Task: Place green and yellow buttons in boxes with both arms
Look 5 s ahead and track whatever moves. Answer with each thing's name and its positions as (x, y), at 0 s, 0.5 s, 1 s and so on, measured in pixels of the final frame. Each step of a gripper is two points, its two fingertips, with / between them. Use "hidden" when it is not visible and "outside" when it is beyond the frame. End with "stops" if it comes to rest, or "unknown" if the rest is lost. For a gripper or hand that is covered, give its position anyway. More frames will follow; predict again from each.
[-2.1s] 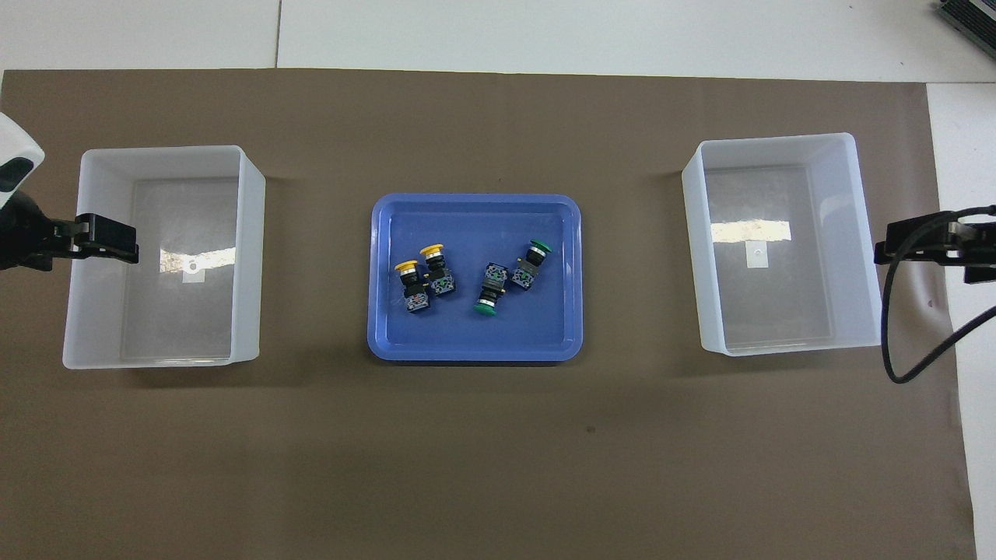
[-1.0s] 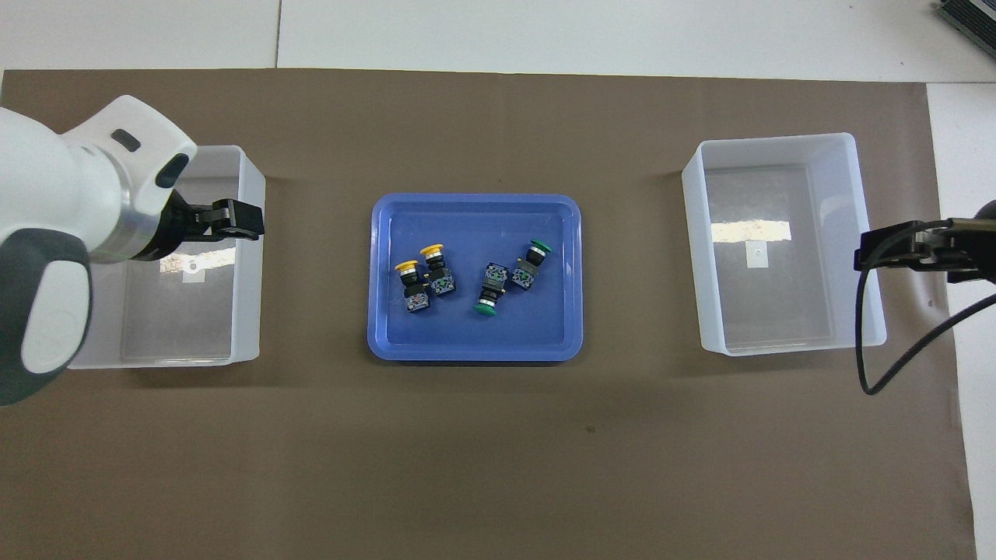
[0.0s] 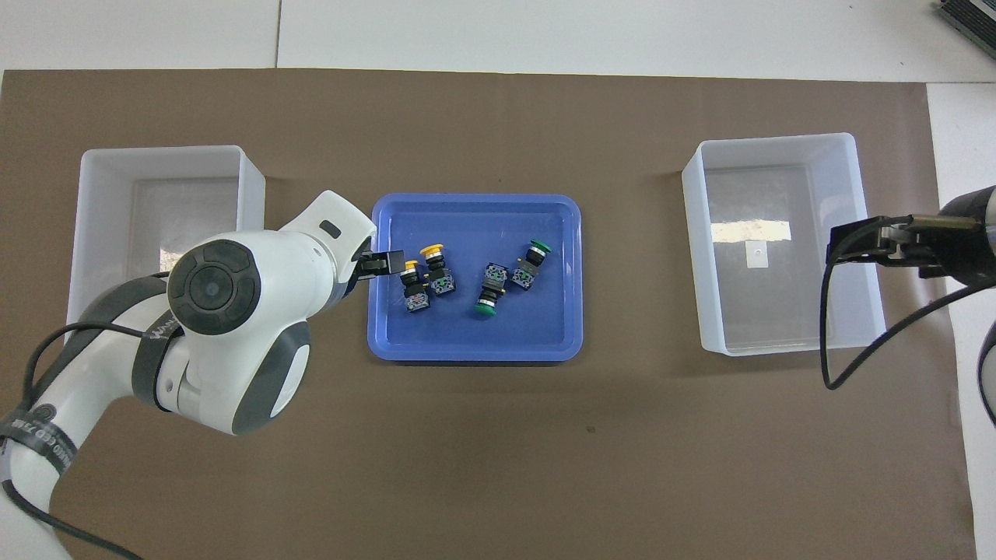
yellow push button: (412, 286) (412, 286) (412, 286) (412, 286) (412, 286) (412, 286) (412, 286) (412, 286) (410, 282) (397, 260) (353, 224)
robot's left gripper: (388, 258)/(327, 265) (420, 277)/(364, 286) (422, 280)/(367, 289) (424, 284)/(373, 293) (426, 286)/(387, 293) (431, 288)/(400, 293) (424, 286)/(404, 290) (423, 285)/(404, 288) (426, 283)/(399, 287) (408, 257)/(387, 262) (374, 221)/(352, 228)

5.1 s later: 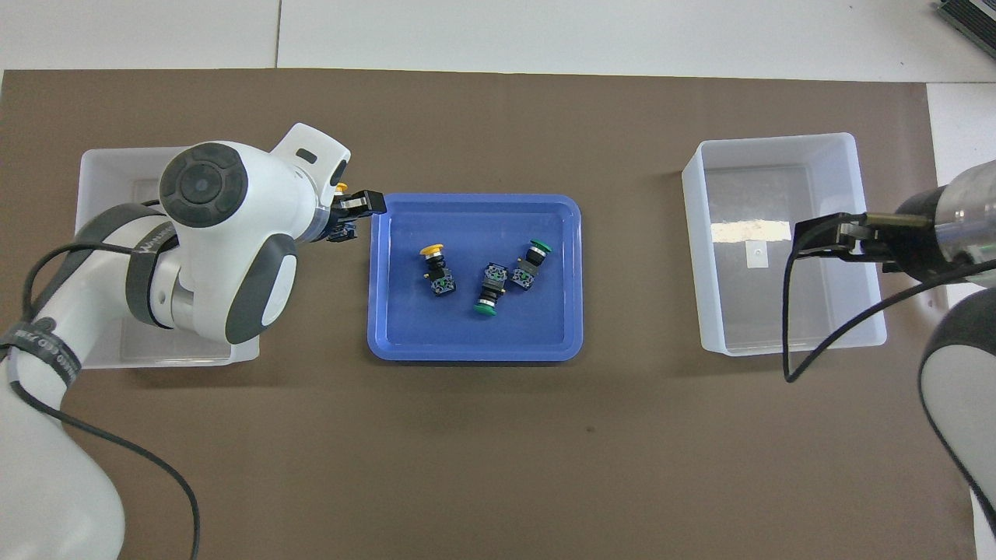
yellow push button: (339, 213) (232, 204) (160, 216) (180, 239) (188, 243) hidden hidden (188, 243) (188, 243) (188, 243) hidden
yellow push button: (437, 269) (437, 269) (437, 269) (437, 269) (437, 269) (437, 269) (437, 269) (437, 269) (437, 269) (437, 269) (406, 246)
green push button: (492, 288) (492, 288) (492, 288) (492, 288) hidden hidden (559, 261) (720, 218) (769, 228) (768, 240) hidden
robot's left gripper: (353, 214)/(331, 220) (244, 208)/(219, 212) (174, 220)/(149, 222) (185, 235)/(143, 237) (183, 219)/(120, 220) (239, 205)/(176, 212) (346, 212)/(288, 225) (422, 227)/(370, 241) (457, 245)/(409, 258) (447, 258)/(427, 263) (435, 246)/(418, 251)
robot's right gripper: (886, 261)/(801, 249) (660, 247)/(594, 227) (544, 263)/(491, 237) (518, 277)/(469, 251) (520, 303)/(476, 281) (505, 292)/(483, 280) (580, 267)/(553, 252) (737, 218)/(706, 212) (781, 227)/(754, 224) (781, 244)/(755, 241) (799, 239)/(748, 236)

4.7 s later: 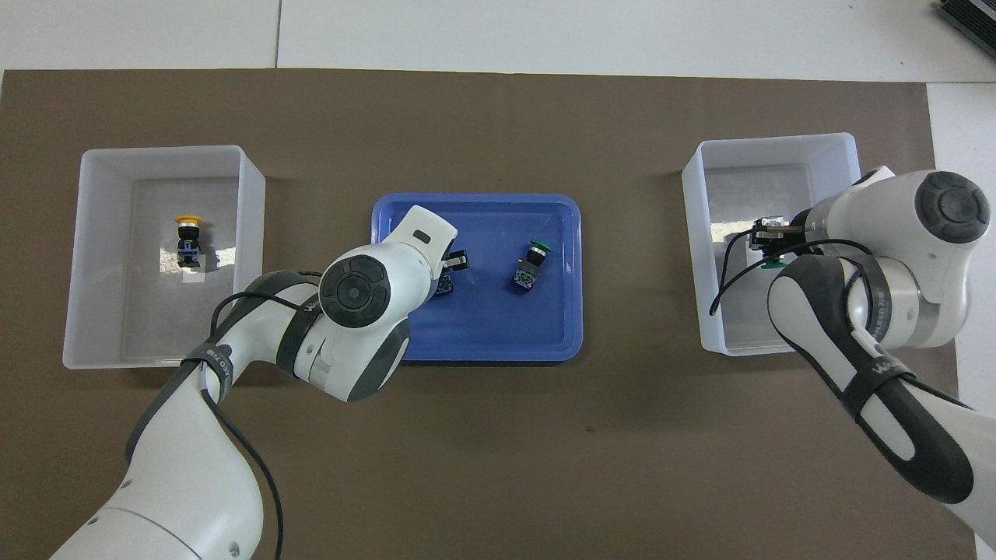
yellow push button: (437, 269) (385, 231) (308, 203) (194, 211) (150, 255) (156, 261) stops
green push button: (531, 264) (531, 264) (531, 264) (531, 264) hidden hidden hidden (669, 223) (797, 217) (793, 235) (805, 238)
robot's left gripper: (445, 258)/(427, 262) (412, 222)/(394, 228) (314, 187)/(293, 194) (205, 198)/(183, 202) (155, 243)/(129, 244) (160, 234)/(97, 236) (143, 216)/(70, 218) (147, 249)/(65, 250) (152, 257)/(70, 259) (151, 252)/(69, 255) (145, 227)/(61, 233)
robot's right gripper: (785, 244)/(759, 242) (796, 232)/(738, 228) (717, 232)/(654, 216) (597, 261)/(542, 236) (543, 273)/(494, 248) (540, 275)/(507, 258) (539, 264)/(518, 252) (693, 230)/(663, 222) (834, 228)/(804, 227) (803, 242)/(778, 243) (814, 240)/(760, 240)

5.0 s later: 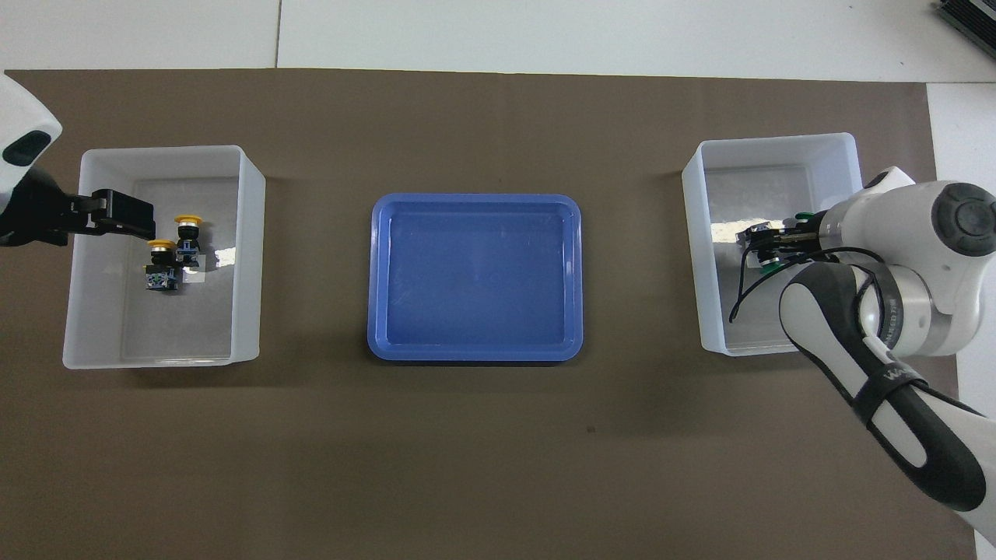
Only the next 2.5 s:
robot's right gripper: (814, 240)/(760, 241) (832, 229)/(766, 225) (919, 249)/(838, 238) outside/(912, 254) outside/(909, 258) (987, 281)/(896, 267)

